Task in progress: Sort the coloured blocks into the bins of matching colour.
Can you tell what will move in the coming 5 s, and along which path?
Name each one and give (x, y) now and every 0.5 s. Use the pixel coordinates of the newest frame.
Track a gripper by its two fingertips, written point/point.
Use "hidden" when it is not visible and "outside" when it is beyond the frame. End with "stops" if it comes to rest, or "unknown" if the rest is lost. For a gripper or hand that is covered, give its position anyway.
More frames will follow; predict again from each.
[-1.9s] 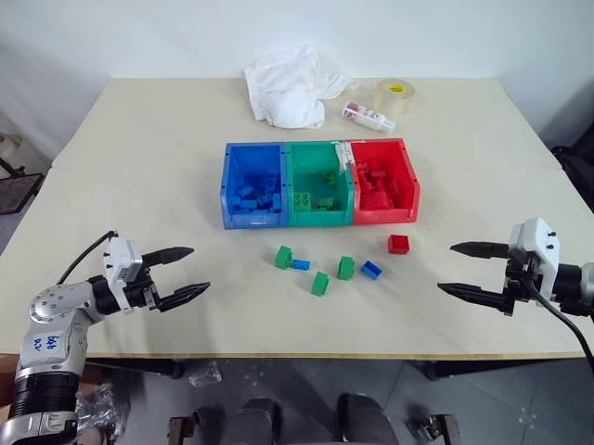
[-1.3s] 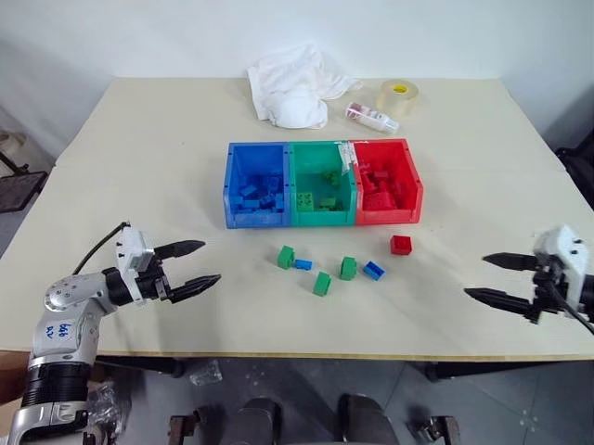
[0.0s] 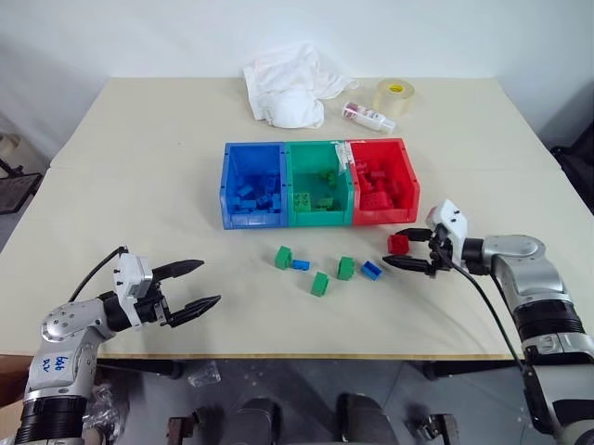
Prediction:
red block: (399, 245) (413, 200) (409, 168) (391, 178) (380, 182) (383, 182) (379, 182) hidden hidden hidden (374, 181)
blue block: (372, 270) (369, 270) (369, 270) (372, 270) (370, 269) (373, 270) (369, 250) (289, 192) (238, 189) (235, 191) (240, 190)
green block: (346, 268) (344, 268) (344, 268) (346, 267) (345, 266) (347, 267) (345, 267) (340, 267) (334, 267) (337, 267) (342, 266)
green block: (320, 284) (318, 284) (318, 283) (320, 283) (319, 282) (321, 283) (319, 283) (314, 284) (308, 284) (311, 284) (316, 283)
small blue block: (301, 264) (298, 265) (298, 265) (301, 264) (300, 263) (302, 263) (299, 263) (293, 264) (289, 266) (292, 265) (296, 263)
green block: (284, 258) (281, 258) (281, 258) (284, 257) (283, 256) (285, 257) (282, 257) (277, 258) (271, 259) (274, 258) (278, 257)
left gripper: (205, 262)/(221, 297) (210, 254)/(226, 289) (216, 247)/(231, 282) (221, 245)/(235, 280) (220, 245)/(234, 281) (219, 249)/(232, 286) (216, 252)/(231, 289) (218, 246)/(233, 283) (217, 247)/(234, 283) (217, 248)/(232, 285) (217, 248)/(229, 286)
right gripper: (394, 234)/(381, 259) (406, 190)/(395, 211) (414, 170)/(400, 192) (431, 211)/(418, 244) (439, 246)/(427, 282) (382, 248)/(373, 283) (366, 242)/(361, 256) (289, 184)/(282, 195) (268, 152)/(252, 185) (348, 201)/(334, 240) (411, 248)/(403, 286)

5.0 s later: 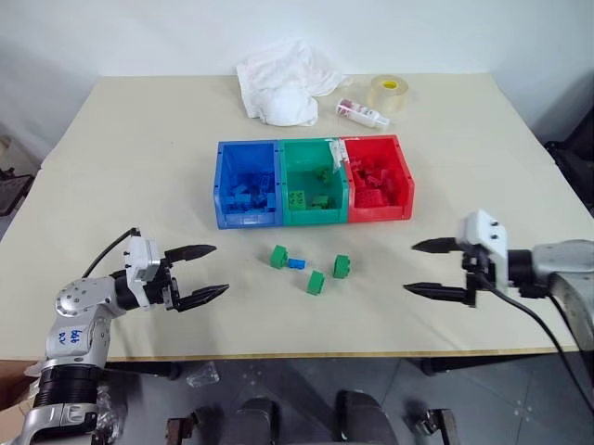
green block: (342, 266) (346, 268) (344, 220) (316, 173) (316, 175) (314, 175) (317, 175) (314, 175) (306, 173) (309, 172) (312, 172)
green block: (316, 283) (320, 283) (317, 283) (313, 284) (317, 284) (317, 282) (319, 283) (316, 237) (310, 192) (311, 184) (312, 184)
right gripper: (411, 248)/(403, 286) (342, 250)/(337, 282) (340, 213)/(333, 231) (325, 148)/(307, 182) (389, 209)/(378, 248) (427, 256)/(422, 295) (346, 263)/(342, 296) (313, 224)/(305, 248) (315, 169)/(299, 197) (357, 197)/(347, 236) (400, 250)/(399, 293)

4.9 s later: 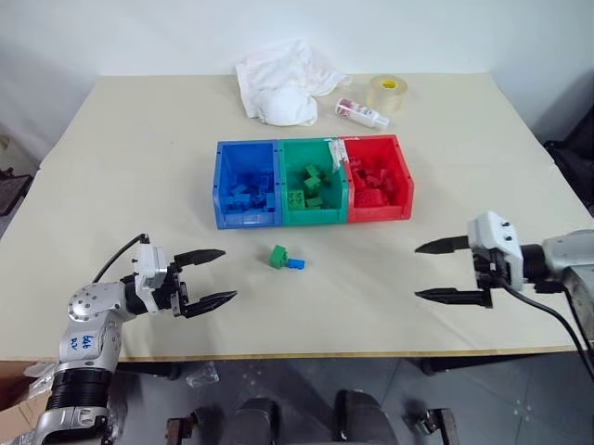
red block: (373, 181) (373, 181) (373, 181) (373, 181) (372, 181) (369, 180) (367, 180) hidden (372, 181) (381, 182) (390, 184)
blue block: (239, 190) (241, 189) (240, 190) (241, 189) (240, 189) (238, 190) (236, 190) (237, 190) (238, 190) (247, 189) (255, 187)
green block: (312, 172) (313, 172) (313, 172) (313, 172) (312, 172) (310, 172) (307, 172) hidden (311, 172) (319, 172) (328, 172)
green block: (312, 184) (313, 184) (313, 184) (313, 184) (312, 184) (310, 184) (307, 184) hidden (311, 184) (319, 184) (328, 184)
small blue block: (296, 264) (296, 264) (296, 260) (298, 258) (297, 248) (291, 230) (286, 211) (263, 195) (248, 196) (250, 195) (258, 193)
green block: (278, 257) (278, 257) (278, 257) (278, 257) (278, 257) (276, 257) (275, 258) (276, 258) (277, 258) (284, 256) (292, 253)
left gripper: (226, 252)/(238, 292) (225, 251)/(237, 291) (222, 254)/(236, 294) (221, 254)/(235, 294) (221, 252)/(235, 292) (221, 252)/(235, 291) (221, 252)/(236, 291) (218, 257)/(234, 296) (212, 263)/(229, 302) (216, 264)/(237, 303) (255, 246)/(277, 278)
right gripper: (415, 250)/(414, 294) (343, 250)/(340, 289) (299, 249)/(296, 272) (288, 232)/(287, 239) (287, 217)/(286, 222) (286, 210)/(284, 219) (285, 204)/(281, 217) (313, 209)/(311, 232) (360, 235)/(363, 272) (391, 243)/(394, 286) (399, 237)/(397, 279)

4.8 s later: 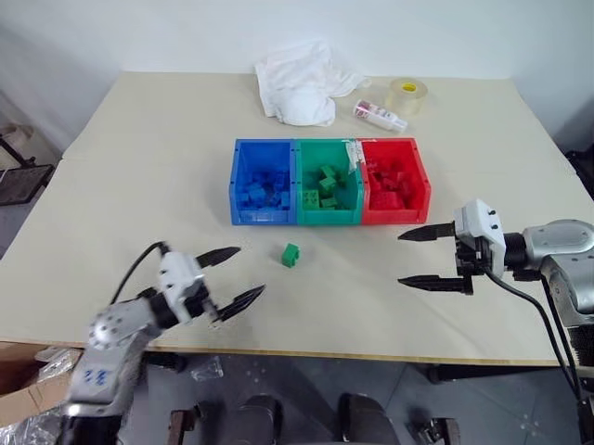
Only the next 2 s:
green block: (291, 255) (295, 250) (307, 238) (322, 211) (333, 189)
left gripper: (241, 248)/(265, 286) (276, 242)/(293, 266) (314, 227)/(325, 243) (315, 186)/(333, 212) (316, 153)/(339, 188)
right gripper: (397, 238)/(397, 280) (403, 236)/(396, 277) (409, 234)/(395, 275) (417, 227)/(401, 269) (423, 222)/(406, 263)

